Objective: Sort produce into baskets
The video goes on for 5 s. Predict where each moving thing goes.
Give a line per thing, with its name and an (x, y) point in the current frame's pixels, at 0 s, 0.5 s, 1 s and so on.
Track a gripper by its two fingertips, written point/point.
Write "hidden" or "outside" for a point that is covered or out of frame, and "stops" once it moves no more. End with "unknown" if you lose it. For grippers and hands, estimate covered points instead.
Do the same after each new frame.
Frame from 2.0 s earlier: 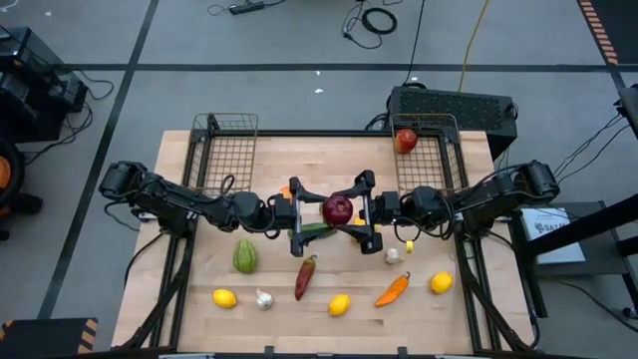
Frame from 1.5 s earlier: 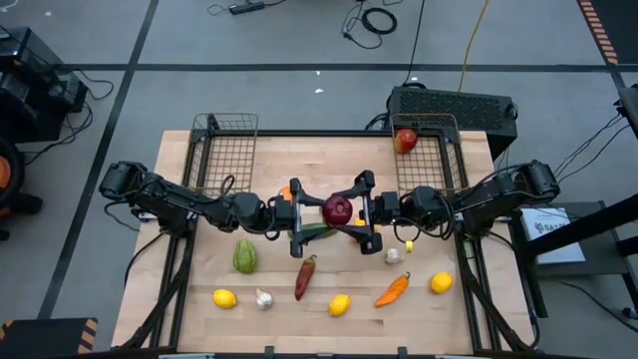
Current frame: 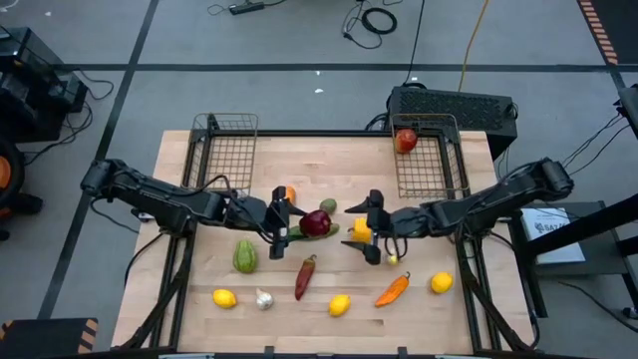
dark red apple: (315, 224) (312, 232) (311, 235) (311, 235) (327, 219) (354, 193) (381, 166) (405, 137) stops
robot's left gripper: (309, 216)/(308, 237) (306, 226)/(304, 246) (305, 227)/(304, 246) (305, 227)/(303, 246) (305, 227)/(303, 247) (305, 221)/(304, 248) (298, 212)/(298, 239) (298, 213)/(297, 241) (297, 214)/(297, 241) (297, 215)/(296, 242) (295, 219)/(293, 246)
robot's right gripper: (340, 241)/(343, 213) (319, 249)/(322, 219) (312, 251)/(314, 221) (310, 247)/(311, 220) (310, 246)/(311, 222) (313, 245)/(315, 222) (363, 198)/(369, 175) (404, 140)/(417, 120) (417, 146)/(426, 128) (419, 147)/(428, 130) (419, 151)/(429, 135)

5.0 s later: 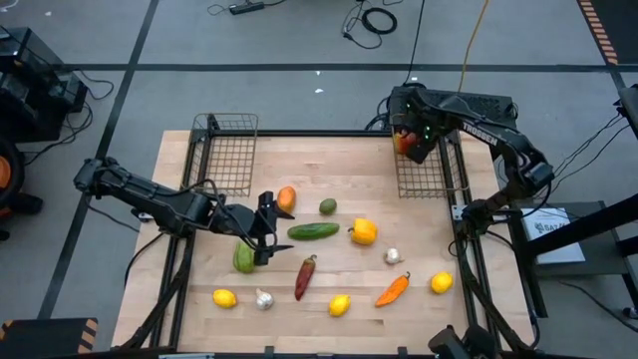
dark red apple: (409, 140) (408, 142) (409, 143) (409, 143) (409, 144) (409, 145) (410, 145) (420, 145) hidden hidden hidden
robot's right gripper: (419, 151)/(429, 135) (419, 152)/(430, 137) (417, 150)/(430, 134) (417, 151)/(430, 135) (417, 153)/(428, 137) (415, 154)/(427, 139) (415, 153)/(428, 136) (419, 142)/(433, 124) (421, 157)/(433, 141) (420, 160)/(425, 154) (422, 155)/(424, 152)

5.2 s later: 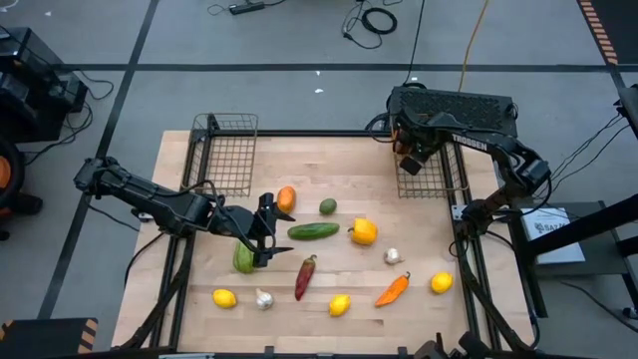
robot's left gripper: (295, 221)/(293, 248) (295, 221)/(293, 248) (295, 221)/(293, 248) (295, 221)/(293, 248) (295, 221)/(293, 248) (295, 221)/(293, 248) (297, 220)/(295, 247) (292, 220)/(296, 245) (303, 218)/(308, 240) (306, 222)/(308, 243) (307, 225)/(308, 237)
robot's right gripper: (421, 153)/(423, 151) (421, 149)/(423, 146) (423, 154)/(425, 151) (424, 151)/(426, 148) (421, 150)/(423, 147) (417, 150)/(419, 147) (390, 182)/(392, 179) (352, 236)/(354, 225) (349, 236)/(350, 224) (349, 237)/(351, 225) (350, 242)/(351, 229)

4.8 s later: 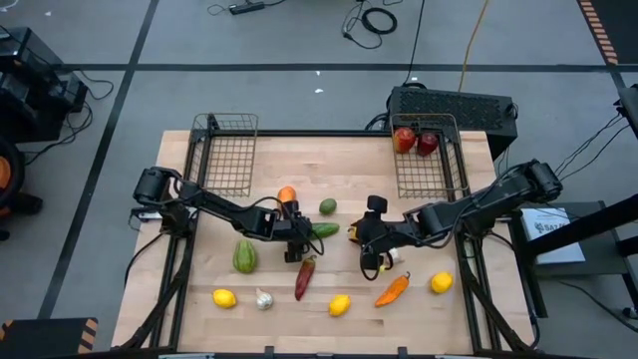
green cucumber: (313, 231) (318, 229) (289, 189) (270, 180) (251, 171) (236, 164) (234, 166) stops
robot's left gripper: (306, 224)/(307, 239) (309, 223)/(310, 236) (276, 186)/(280, 199) (221, 133)/(233, 140) (226, 134)/(238, 140) (230, 128)/(246, 136) (278, 160)/(289, 175) (292, 185)/(304, 198) (288, 187)/(307, 204) (283, 188)/(302, 203) (275, 189)/(294, 203)

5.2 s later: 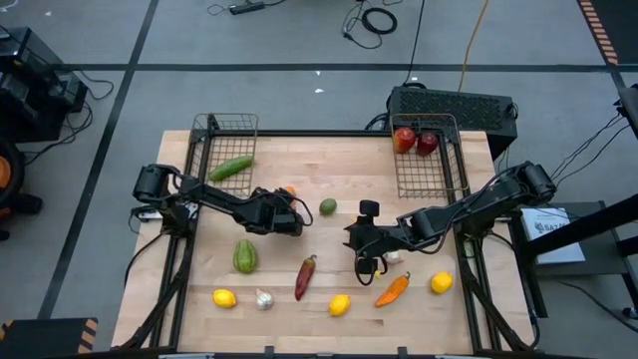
green cucumber: (231, 168) (231, 168) (231, 168) (231, 168) (231, 164) (231, 158) stops
small orange bell pepper: (287, 199) (289, 196) (293, 177) (250, 158) (233, 160) (234, 175) (235, 181) stops
robot's left gripper: (275, 194)/(294, 209) (279, 196)/(292, 207) (282, 174)/(294, 188) (221, 151)/(235, 165) (219, 164)/(230, 179) (216, 160)/(232, 180) (222, 170)/(238, 186) (236, 219)/(246, 238) (233, 243)/(242, 264) (230, 248)/(242, 268) (236, 233)/(250, 254)
robot's right gripper: (343, 242)/(344, 230) (343, 242)/(344, 230) (343, 243)/(344, 230) (343, 244)/(344, 232) (343, 247)/(344, 235) (344, 247)/(344, 235) (337, 257)/(337, 244) (309, 292)/(300, 272) (312, 276)/(301, 259) (311, 272)/(299, 256) (308, 272)/(301, 260)

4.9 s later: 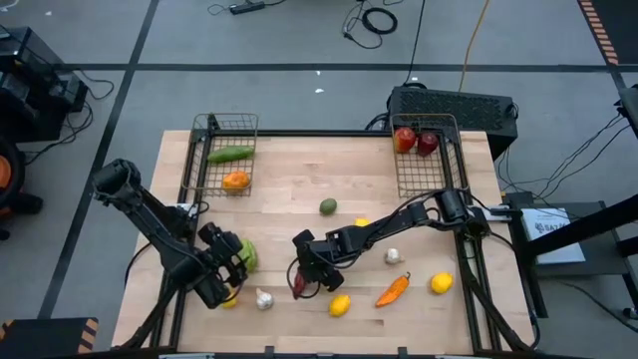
long red chili pepper: (303, 277) (302, 260) (302, 248) (301, 245) (300, 244) (298, 243) (297, 242) (291, 219) (277, 197) (255, 182) (233, 168)
robot's left gripper: (235, 235)/(249, 257) (256, 233)/(268, 258) (277, 238)/(286, 266) (288, 235)/(293, 258) (291, 238)/(294, 251) (291, 240)/(293, 249) (291, 238)/(292, 247) (284, 226)/(286, 233) (263, 174)/(267, 181) (219, 136)/(226, 143) (215, 145)/(222, 151)
robot's right gripper: (309, 273)/(300, 260) (310, 268)/(305, 257) (315, 249)/(315, 237) (315, 248)/(315, 236) (314, 247)/(314, 235) (312, 246)/(312, 234) (311, 246)/(312, 229) (326, 251)/(329, 225) (354, 242)/(363, 217) stops

